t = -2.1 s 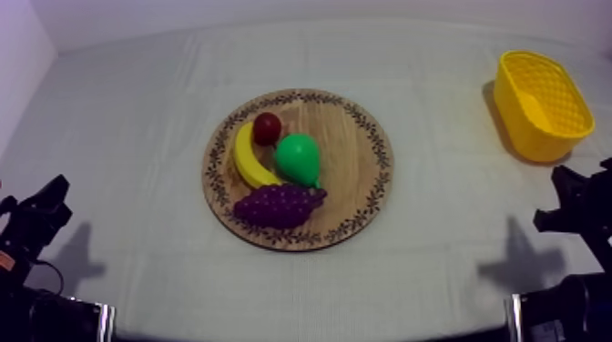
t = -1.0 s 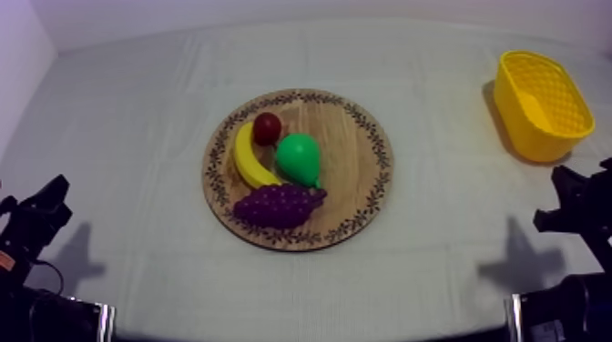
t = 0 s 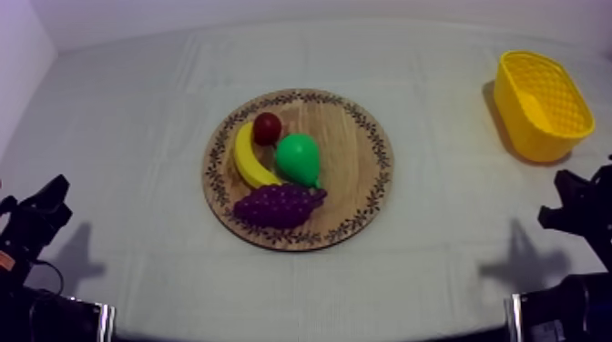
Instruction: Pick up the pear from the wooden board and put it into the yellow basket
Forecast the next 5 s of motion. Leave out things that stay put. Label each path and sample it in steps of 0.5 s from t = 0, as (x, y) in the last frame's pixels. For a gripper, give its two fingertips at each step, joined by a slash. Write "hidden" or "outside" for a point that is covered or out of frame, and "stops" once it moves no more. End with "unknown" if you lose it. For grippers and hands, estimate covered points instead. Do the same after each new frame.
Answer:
right gripper: (543, 224)/(541, 211) (576, 171)/(574, 156) (527, 38)/(526, 24) (434, 95)/(429, 79) (392, 151)/(386, 138) (349, 161)/(346, 147) (302, 160)/(296, 142) (283, 163)/(275, 143) (283, 167)/(277, 147) (281, 175)/(272, 155) (284, 174)/(268, 155)

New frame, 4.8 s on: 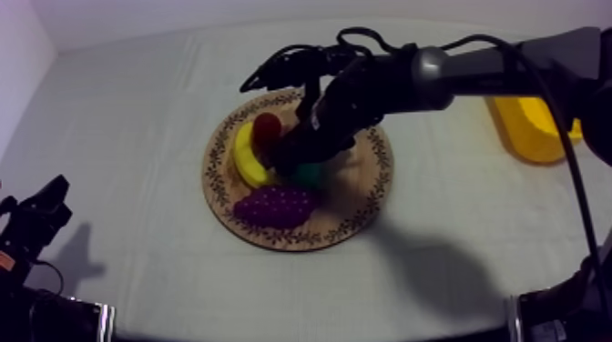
green toy pear: (302, 163) (322, 139) (404, 52) (509, 22) (562, 56) (560, 80) (551, 96) (533, 102) (525, 101) stops
right gripper: (283, 175)/(268, 156) (310, 147)/(294, 132) (404, 54)/(390, 46) (508, 20)/(498, 8) (555, 52)/(548, 34) (553, 78)/(547, 59) (550, 88)/(544, 69) (554, 90)/(542, 72) (550, 118)/(539, 101) (542, 158)/(536, 144) (540, 205)/(538, 191)

